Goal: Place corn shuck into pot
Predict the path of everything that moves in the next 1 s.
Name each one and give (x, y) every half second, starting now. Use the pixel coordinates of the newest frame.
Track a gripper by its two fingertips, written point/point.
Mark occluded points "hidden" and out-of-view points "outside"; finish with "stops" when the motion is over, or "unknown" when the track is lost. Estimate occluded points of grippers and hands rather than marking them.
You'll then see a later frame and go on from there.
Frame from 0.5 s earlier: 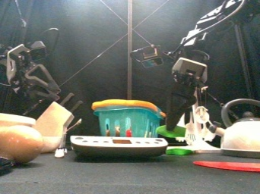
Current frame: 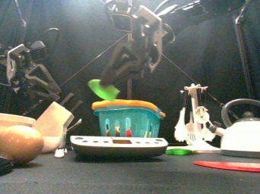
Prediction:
green corn shuck: (104, 90) (24, 88) hidden
right gripper: (101, 85)/(104, 85) (20, 82)/(24, 84) (0, 92)/(6, 100)

